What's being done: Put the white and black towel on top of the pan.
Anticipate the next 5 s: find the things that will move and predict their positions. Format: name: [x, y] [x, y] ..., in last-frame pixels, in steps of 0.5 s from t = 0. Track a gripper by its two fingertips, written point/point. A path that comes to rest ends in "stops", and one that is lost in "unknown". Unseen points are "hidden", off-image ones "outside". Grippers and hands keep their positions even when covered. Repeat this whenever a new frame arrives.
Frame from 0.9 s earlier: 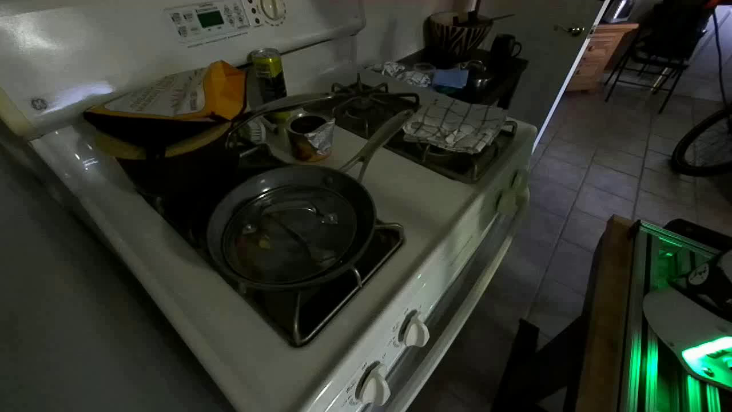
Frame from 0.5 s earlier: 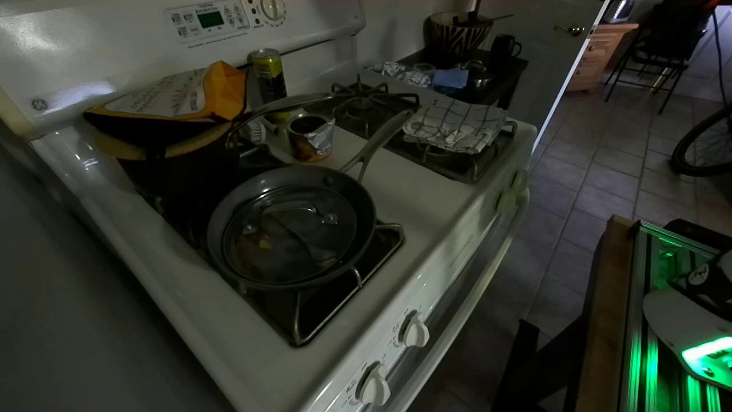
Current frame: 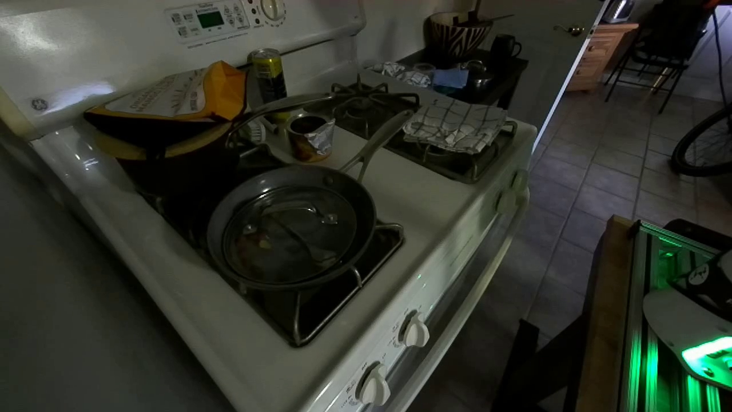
white and black checked towel: [455, 126] [455, 126] [455, 126] [455, 126] [455, 126] [455, 126] [455, 126] [455, 126] [456, 124] [462, 103] [469, 65]
black robot gripper: outside outside [546, 37]/[542, 12] [521, 70]/[515, 44] [502, 103]/[492, 75] [487, 84]/[477, 59] [469, 95]/[461, 68] [463, 106]/[459, 81] [462, 108]/[463, 93] [471, 80]/[473, 74] [486, 32]/[488, 26]

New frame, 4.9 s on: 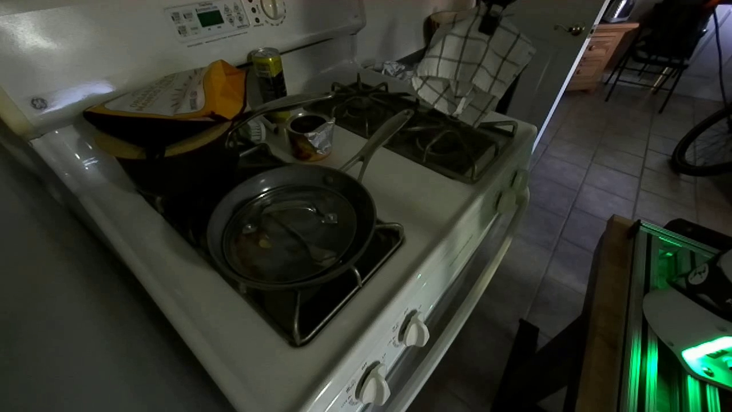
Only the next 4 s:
white and black checked towel: [471, 66] [458, 56] [444, 47] [406, 61] [309, 130] [257, 193] [286, 200] [288, 210] [289, 219]
black robot gripper: [486, 32]/[488, 26] outside outside outside [319, 58]/[324, 51] [260, 130]/[265, 121] [281, 151]/[285, 141] [274, 144]/[279, 124] [268, 137]/[273, 109]

